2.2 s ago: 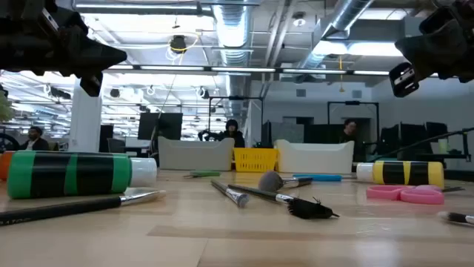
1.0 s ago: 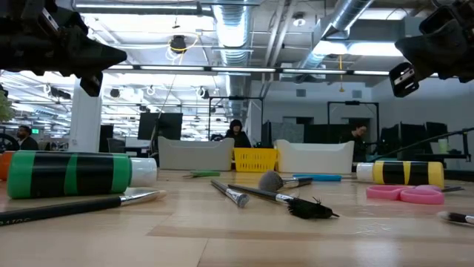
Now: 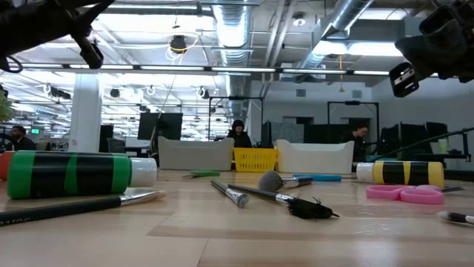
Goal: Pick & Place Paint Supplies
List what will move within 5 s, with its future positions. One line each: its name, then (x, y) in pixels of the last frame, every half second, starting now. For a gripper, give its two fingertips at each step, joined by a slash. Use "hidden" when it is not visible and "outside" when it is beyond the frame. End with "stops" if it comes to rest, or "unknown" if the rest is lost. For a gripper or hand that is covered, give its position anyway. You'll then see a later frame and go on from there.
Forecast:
robot's right gripper: (397, 46)/(397, 46) outside outside outside/(416, 1) outside outside outside outside outside outside outside

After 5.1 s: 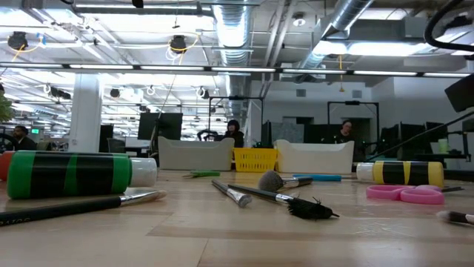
purple paint bottle: hidden hidden (338, 23) (296, 13) (272, 6) (270, 4) (268, 8) (262, 15) (257, 18) hidden hidden
robot's left gripper: outside outside outside outside outside outside outside (246, 17)/(248, 3) (244, 17)/(246, 3) outside outside
robot's right gripper: outside outside (365, 29)/(360, 47) (290, 11)/(290, 24) (266, 2)/(265, 15) outside/(263, 12) outside/(262, 11) outside outside outside outside

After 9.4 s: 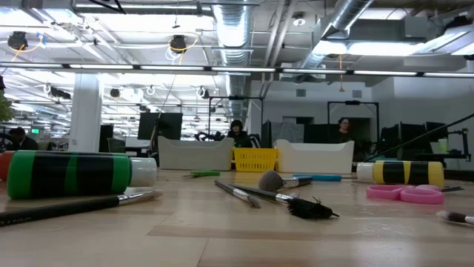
purple paint bottle: hidden hidden (250, 5) (250, 38) (248, 80) (250, 105) (247, 115) (251, 123) (256, 131) (260, 137) (262, 142)
robot's left gripper: outside outside outside outside outside outside (196, 6)/outside stops
robot's right gripper: outside outside outside (251, 23)/(255, 28) (243, 68)/(248, 71) (246, 92)/(248, 95) (243, 101)/(247, 103) (246, 109)/(251, 111) (252, 121)/(258, 123) (256, 127)/(261, 128) (259, 131)/(265, 132)

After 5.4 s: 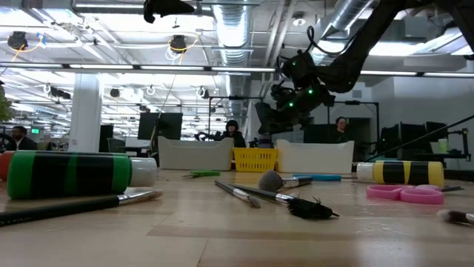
robot's left gripper: (194, 9)/outside (194, 9)/outside (194, 9)/outside (195, 10)/outside (195, 10)/outside (195, 9)/outside (196, 9)/outside (196, 9)/outside (197, 24)/(202, 12) (196, 6)/outside outside
robot's right gripper: (259, 133)/(265, 134) (254, 133)/(259, 134) (256, 136)/(261, 137) (256, 131)/(262, 133) (258, 136)/(263, 137) (259, 139)/(264, 140) (255, 137)/(266, 139) (260, 88)/(268, 94) (284, 63)/(285, 77) (338, 37)/(340, 65) (336, 80)/(342, 91)

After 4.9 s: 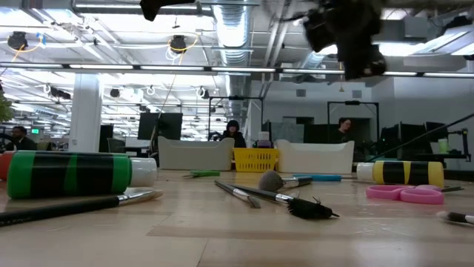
yellow paint bottle: (401, 173) (401, 173) (401, 173) (401, 173) (401, 173) (401, 173) (385, 163) (342, 139) (300, 116) (274, 117) (258, 136)
robot's left gripper: outside (193, 5)/outside (193, 2)/outside (193, 2)/outside (193, 1)/outside (193, 1)/outside (193, 1)/outside (193, 1)/outside (193, 1)/outside (191, 5)/outside (185, 16)/outside
robot's right gripper: (340, 65)/(347, 81) (338, 131)/(340, 135) (344, 150)/(346, 152) (366, 166)/(366, 166) (359, 174)/(362, 173) (358, 176)/(360, 174) (375, 182)/(376, 179) (371, 184)/(372, 182) (316, 131)/(321, 133) (245, 91)/(252, 96) (250, 117)/(257, 119)

